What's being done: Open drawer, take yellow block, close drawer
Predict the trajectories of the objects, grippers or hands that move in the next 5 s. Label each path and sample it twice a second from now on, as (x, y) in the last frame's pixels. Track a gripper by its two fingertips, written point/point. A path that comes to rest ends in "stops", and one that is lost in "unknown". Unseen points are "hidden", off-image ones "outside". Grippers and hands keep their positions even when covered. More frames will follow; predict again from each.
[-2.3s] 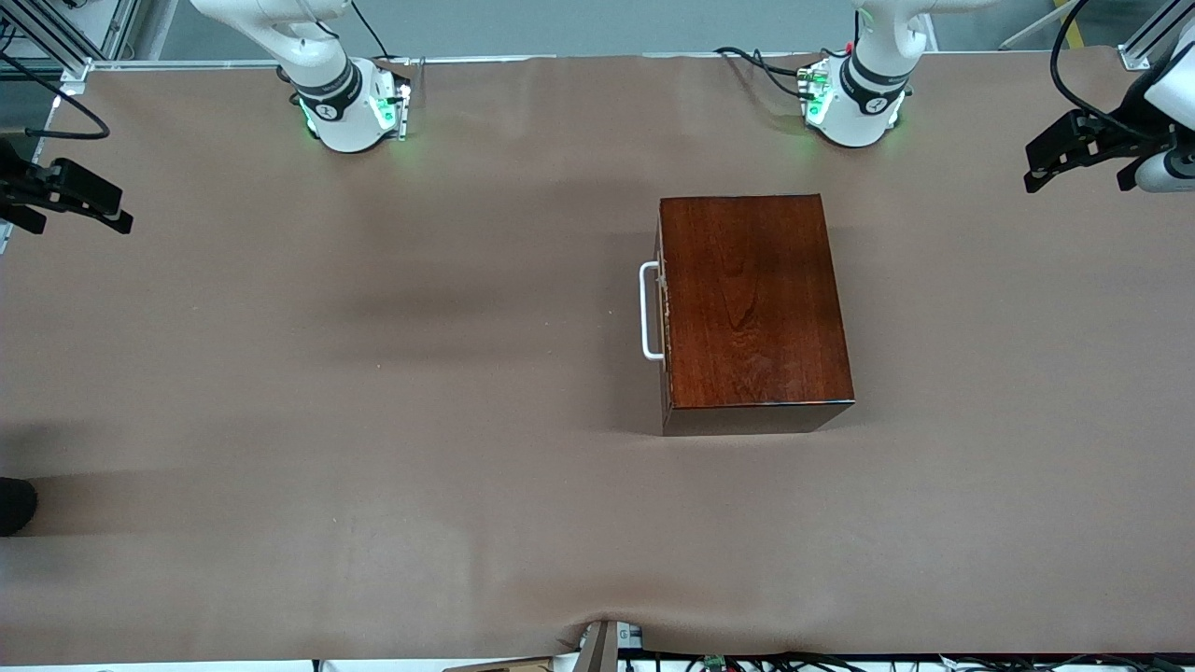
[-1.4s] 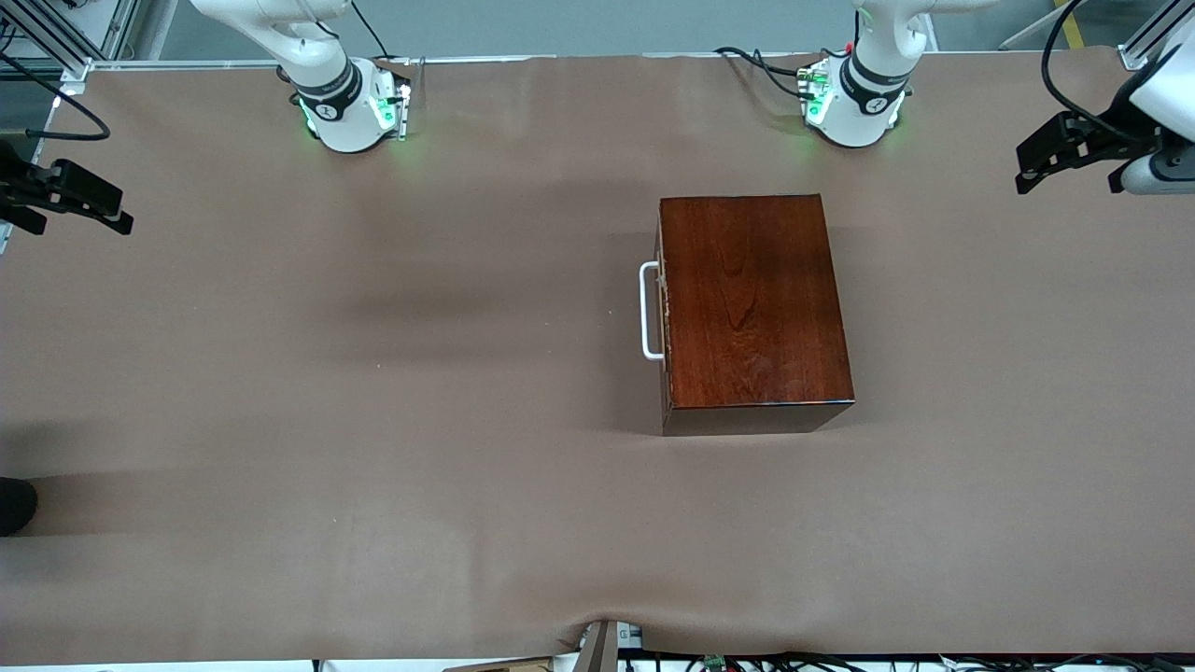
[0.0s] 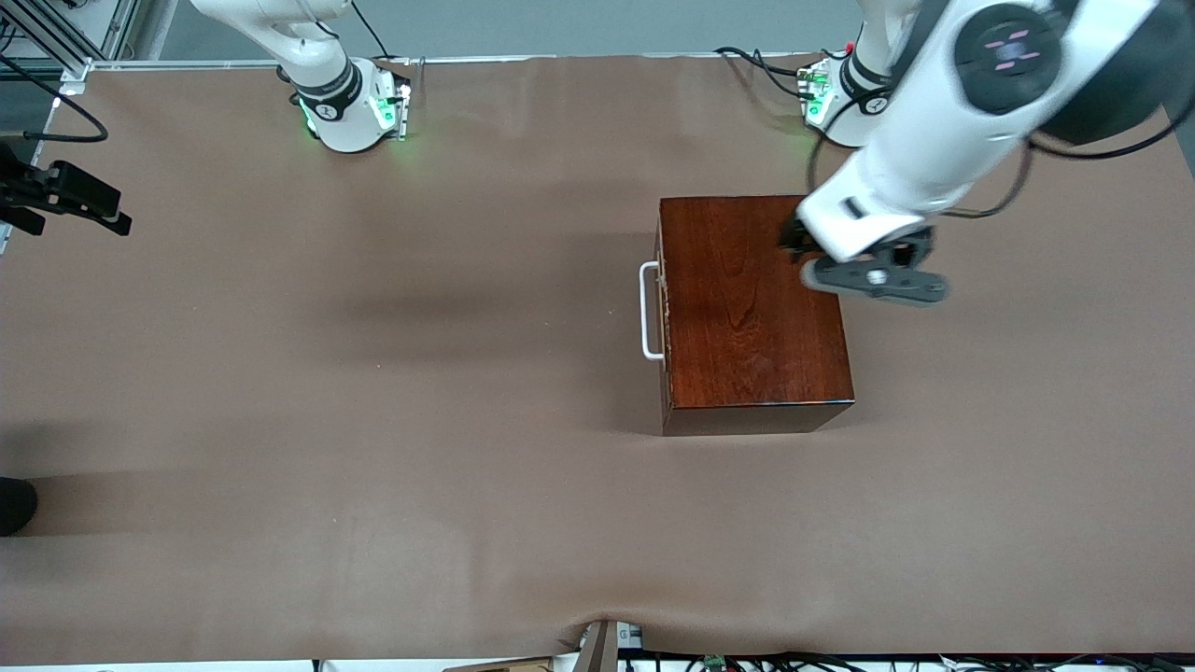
wooden drawer with white handle: (730, 310) (730, 310) (730, 310) (730, 310) (730, 310) (729, 310) (716, 311) (695, 312) (672, 312) (655, 312) (650, 312)
yellow block: hidden hidden hidden hidden hidden hidden hidden (665, 304) (642, 304) (625, 304) (620, 304)
robot's left gripper: (792, 259)/(865, 271) (673, 279)/(739, 280) (592, 293)/(650, 293) (585, 303)/(637, 300) (599, 311)/(650, 301) (599, 316)/(648, 305) (583, 314)/(632, 305) (556, 314)/(606, 303) (531, 313)/(582, 303) (512, 312)/(563, 303) (510, 310)/(561, 300)
robot's right gripper: (44, 227)/(125, 227) (44, 227)/(125, 228) (44, 228)/(125, 228) (46, 229)/(126, 229) (46, 229)/(126, 229) (46, 229)/(126, 229) (45, 229)/(126, 230) (45, 229)/(126, 230) (46, 230)/(126, 231) (47, 240)/(127, 241) (62, 260)/(140, 260)

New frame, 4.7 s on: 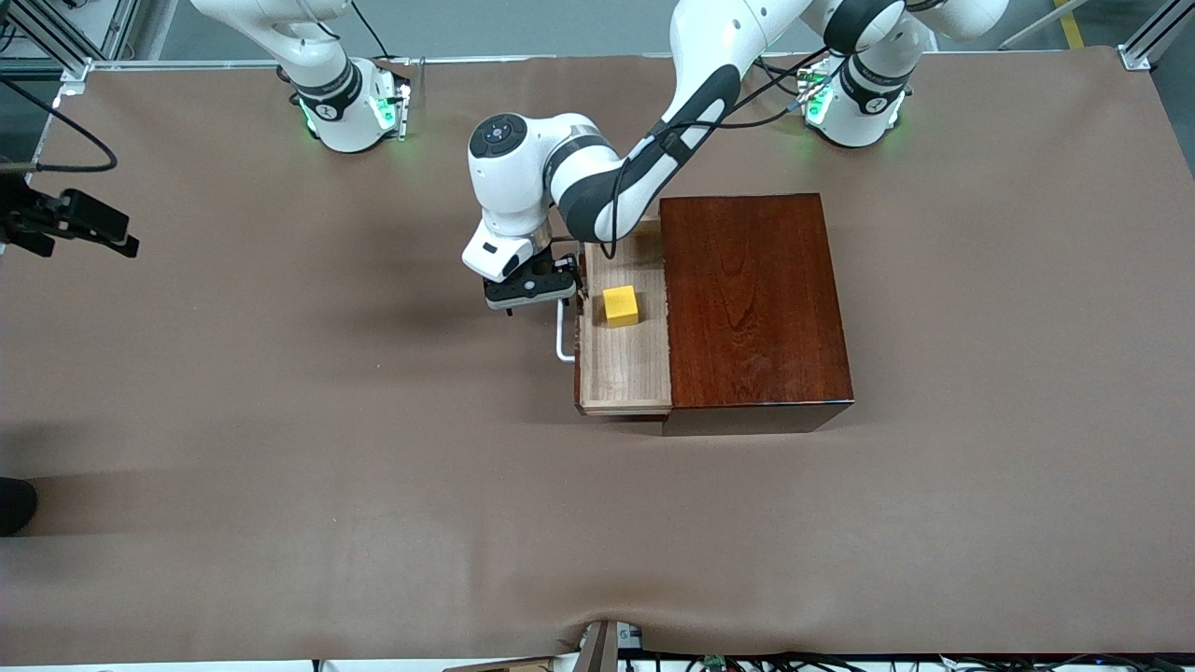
robot's left gripper: (509, 313)/(560, 304) (509, 305)/(562, 294) (549, 299)/(606, 278) (686, 288)/(756, 257) (869, 288)/(948, 260) (983, 269)/(1070, 251) (1008, 243)/(1094, 235) (987, 226)/(1069, 228) (986, 224)/(1068, 229) stops
robot's right gripper: (54, 249)/(132, 250) (61, 262)/(139, 263) (62, 283)/(151, 271) (93, 306)/(177, 292) (183, 302)/(254, 297) (333, 275)/(397, 293) (435, 272)/(485, 306) (531, 270)/(576, 306) (568, 281)/(592, 330) (606, 270)/(615, 322) (610, 279)/(618, 329)

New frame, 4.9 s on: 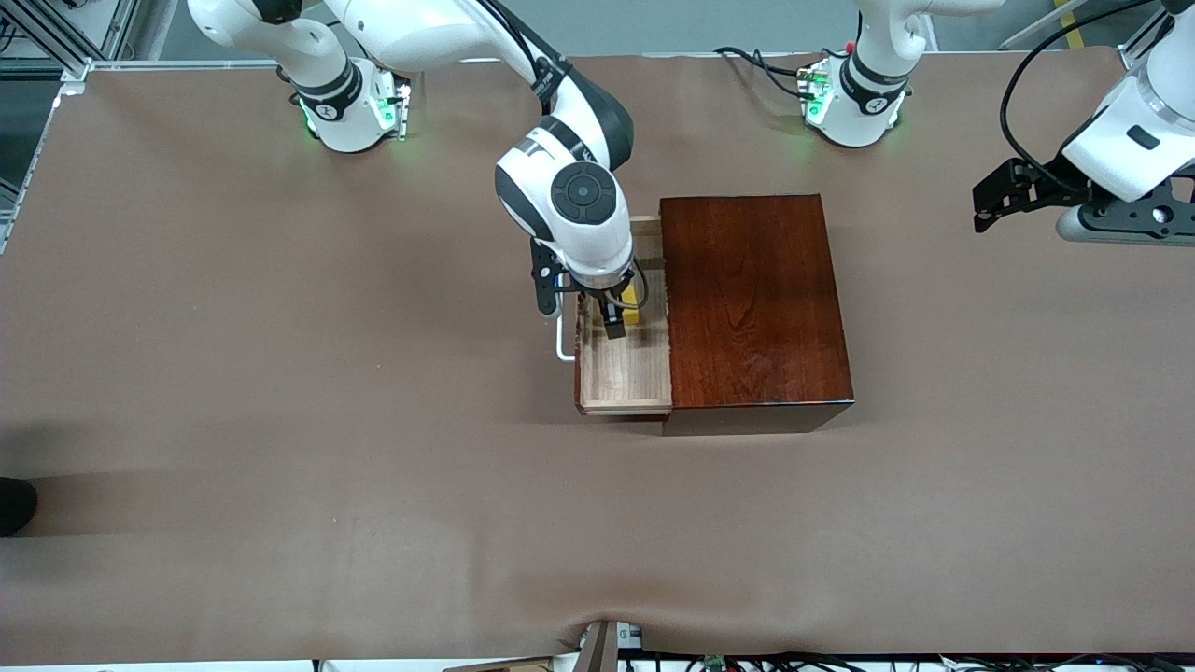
yellow block: (620, 304) (620, 304) (620, 307) (618, 310) (576, 320) (488, 329) (364, 356) (302, 369) (250, 378) stops
robot's left gripper: (981, 227)/(1062, 232) (979, 231)/(1060, 235) (978, 231)/(1058, 236) (982, 237)/(1062, 240) (981, 236)/(1060, 240) (983, 235)/(1063, 239) (897, 238)/(974, 247) (742, 266)/(813, 267) (599, 279)/(662, 271) (514, 313)/(566, 294) (494, 325)/(538, 300)
robot's right gripper: (608, 277)/(616, 327) (616, 281)/(623, 328) (621, 293)/(626, 322) (617, 297)/(621, 328) (573, 303)/(582, 335) (471, 315)/(492, 345) (339, 351)/(367, 373) (252, 371)/(283, 383) (226, 377)/(256, 377) (233, 372)/(262, 370) (231, 370)/(264, 369)

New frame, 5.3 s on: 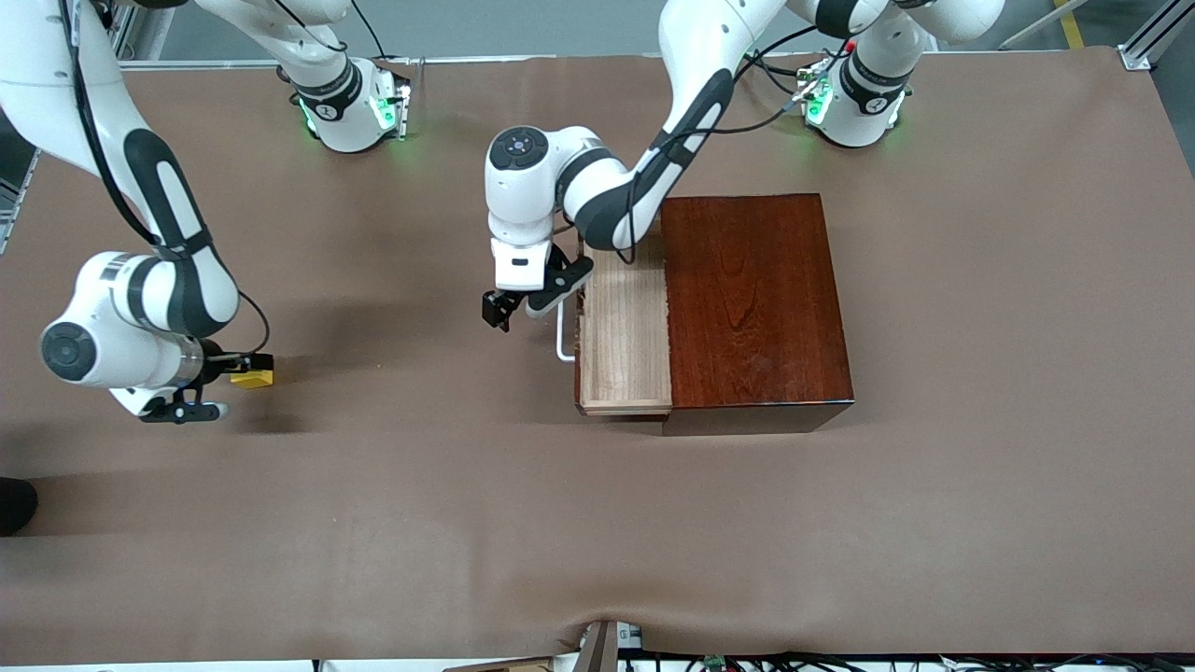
wooden drawer with white handle: (650, 312) (653, 312) (676, 312) (703, 311) (715, 310) (729, 310) stops
robot's left gripper: (502, 330)/(539, 300) (514, 325)/(548, 291) (543, 323)/(575, 286) (580, 327)/(611, 287) (587, 325)/(617, 285) (608, 322)/(636, 280) (610, 323)/(637, 280) (590, 321)/(619, 278) (618, 310)/(655, 261) (734, 311)/(785, 263) (879, 279)/(947, 250)
robot's right gripper: (218, 365)/(265, 364) (171, 361)/(229, 357) (99, 343)/(169, 337) (35, 256)/(122, 245) (62, 247)/(148, 234) (28, 235)/(116, 225) (30, 238)/(118, 228) (42, 229)/(129, 219) (43, 230)/(129, 219) (47, 230)/(133, 219) (53, 230)/(137, 218)

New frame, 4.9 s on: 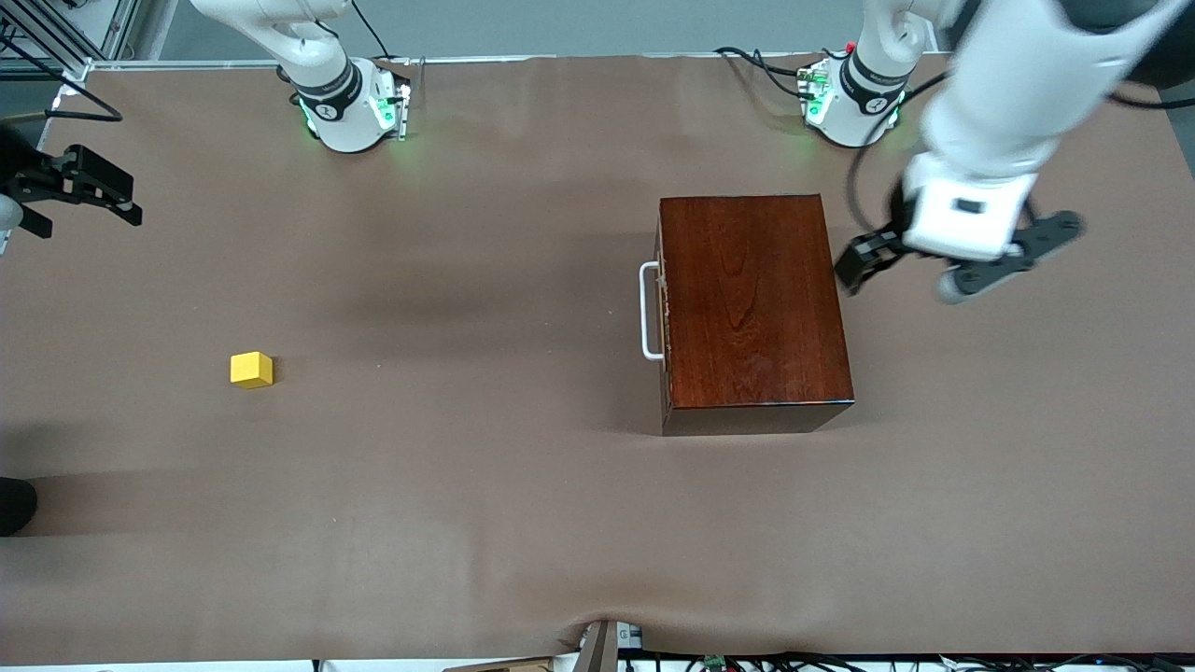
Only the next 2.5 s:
robot's left gripper: (849, 289)/(913, 255) (980, 252)/(1057, 241) (1020, 244)/(1103, 242) (1012, 241)/(1097, 240) (989, 232)/(1073, 233) (989, 219)/(1070, 220)

